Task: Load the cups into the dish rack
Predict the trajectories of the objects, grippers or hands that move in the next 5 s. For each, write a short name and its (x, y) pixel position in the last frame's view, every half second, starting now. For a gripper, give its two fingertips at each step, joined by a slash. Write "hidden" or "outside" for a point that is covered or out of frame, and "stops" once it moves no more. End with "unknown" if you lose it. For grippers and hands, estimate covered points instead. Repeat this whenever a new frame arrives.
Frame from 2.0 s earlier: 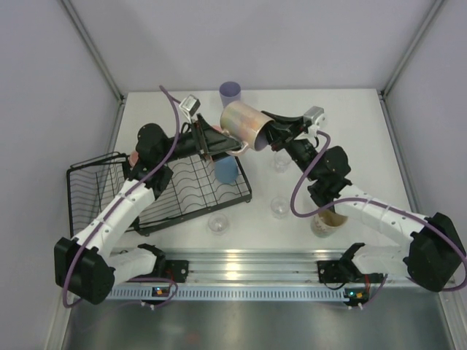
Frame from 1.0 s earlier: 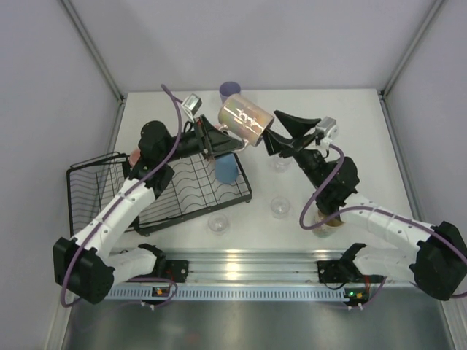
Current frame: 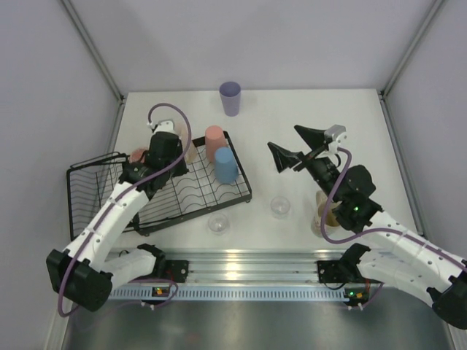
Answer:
iridescent pale pink mug: (182, 144) (175, 161) (177, 163) (178, 162) (180, 160) (180, 161) (180, 161) (180, 161) (183, 161) (190, 164) (190, 162)
robot's left gripper: (178, 165)/(184, 164) (175, 178)/(180, 177) (176, 179)/(181, 178) (172, 182)/(181, 179) (167, 171)/(179, 166) (158, 158)/(170, 153) (156, 169)/(167, 164) (158, 175)/(166, 172) (162, 171)/(163, 171) (167, 177)/(168, 176) (166, 172)/(167, 171)
robot's right gripper: (270, 141)/(295, 125) (269, 142)/(295, 126) (270, 141)/(296, 125) (268, 142)/(293, 126) (268, 142)/(293, 127) (265, 140)/(290, 125) (268, 140)/(293, 125) (270, 140)/(296, 125) (267, 141)/(292, 126) (263, 142)/(288, 128) (237, 131)/(260, 115)

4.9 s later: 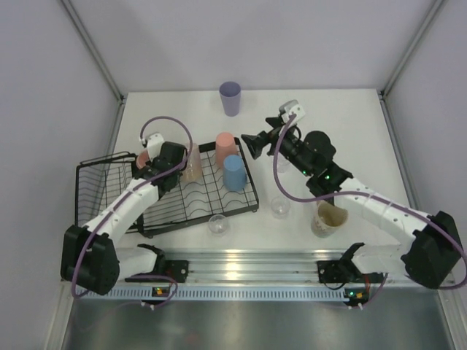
iridescent pale pink mug: (190, 163) (193, 156) (196, 158) (197, 162) (195, 165) (194, 166) (194, 166) (189, 173) (187, 177) stops
robot's left gripper: (166, 173)/(167, 173) (169, 166)/(170, 165) (174, 165)/(175, 164) (174, 168)/(175, 167) (174, 171)/(175, 171) (170, 173)/(180, 169) (156, 166)/(171, 157) (153, 147)/(168, 137) (158, 149)/(174, 140) (159, 149)/(175, 141) (161, 151)/(177, 143)
robot's right gripper: (243, 134)/(266, 119) (205, 133)/(220, 117) (196, 150)/(205, 134) (195, 163)/(201, 149) (193, 167)/(199, 153) (192, 169)/(196, 154) (191, 167)/(196, 151) (187, 180)/(188, 162) (186, 186)/(186, 167) stops

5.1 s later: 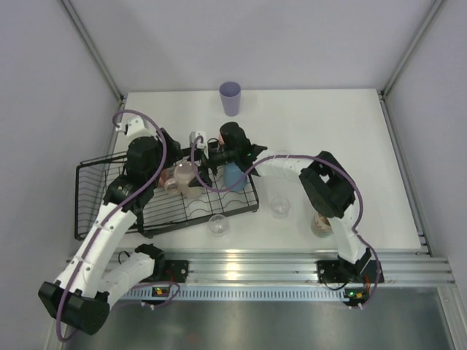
iridescent pale pink mug: (187, 180) (188, 179) (188, 179) (188, 179) (188, 172) (188, 165) stops
robot's left gripper: (162, 151)/(178, 144) (183, 149)/(183, 149) (205, 171)/(205, 171) (200, 180)/(200, 180) (202, 173)/(202, 173) (188, 153)/(189, 153) (158, 149)/(167, 146) (140, 140)/(154, 134) (150, 145)/(163, 139) (145, 143)/(158, 136) (150, 146)/(162, 140)
robot's right gripper: (188, 186)/(186, 163) (199, 156)/(202, 141) (246, 118)/(247, 118) (252, 122)/(252, 122) (257, 120)/(257, 120) (252, 119)/(255, 118) (190, 125)/(206, 119) (186, 151)/(208, 146) (178, 161)/(199, 154) (177, 162)/(199, 155) (178, 161)/(195, 156)

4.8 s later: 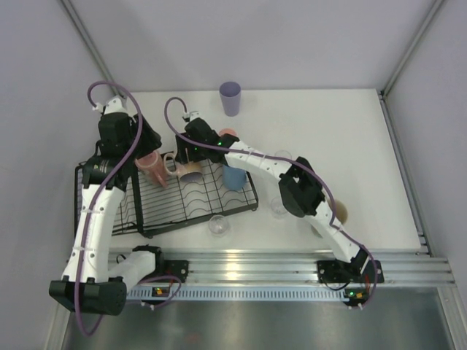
iridescent pale pink mug: (187, 165) (186, 166) (187, 171) (187, 172) (187, 173) (186, 174) (185, 175) (185, 176) (183, 174) (181, 171) (179, 168)
robot's left gripper: (145, 143)/(158, 136) (154, 152)/(166, 146) (159, 163)/(170, 158) (170, 170)/(179, 166) (176, 169)/(177, 169) (176, 172)/(179, 171) (174, 174)/(177, 173) (174, 175)/(177, 174) (172, 173)/(175, 171) (172, 168)/(175, 167) (173, 165)/(176, 164)
robot's right gripper: (180, 160)/(195, 156) (178, 162)/(195, 156) (182, 169)/(197, 161) (185, 172)/(199, 162) (191, 163)/(192, 163) (190, 156)/(190, 156) (190, 155)/(190, 155) (187, 147)/(187, 147) stops

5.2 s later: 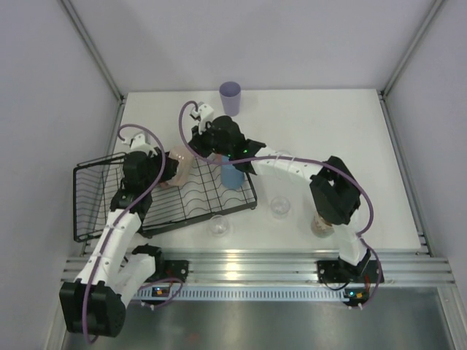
robot's left gripper: (174, 162)/(177, 161) (176, 162)/(177, 161) (174, 166)/(175, 165) (159, 159)/(165, 155) (159, 151)/(166, 147) (165, 148)/(171, 143) (170, 152)/(175, 148) (170, 156)/(176, 151) stops
robot's right gripper: (188, 145)/(188, 145) (186, 149)/(186, 149) (179, 156)/(179, 156) (176, 157)/(176, 157) (182, 160)/(185, 157) (181, 168)/(190, 159) (179, 182)/(187, 174) (181, 180)/(184, 178) (184, 181)/(186, 179) stops

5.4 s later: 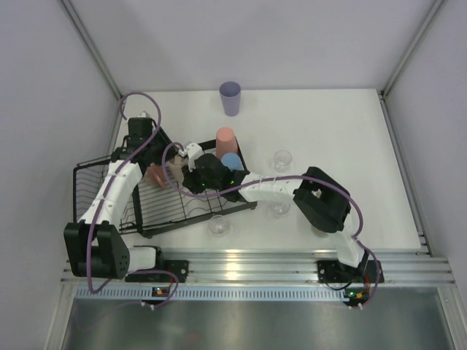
robot's left gripper: (173, 155)/(179, 151) (173, 156)/(179, 152) (171, 156)/(177, 152) (170, 154)/(177, 149) (164, 141)/(174, 135) (182, 124)/(205, 117) (207, 135)/(228, 137) (210, 140)/(230, 143) (210, 142)/(229, 145) stops
robot's right gripper: (184, 185)/(186, 182) (184, 184)/(187, 182) (182, 186)/(185, 184) (183, 186)/(188, 181) (184, 186)/(197, 176) (248, 151)/(276, 149) (313, 175)/(335, 180) (318, 196)/(337, 200) (343, 177)/(354, 193) (348, 204)/(356, 217) (346, 210)/(355, 222)

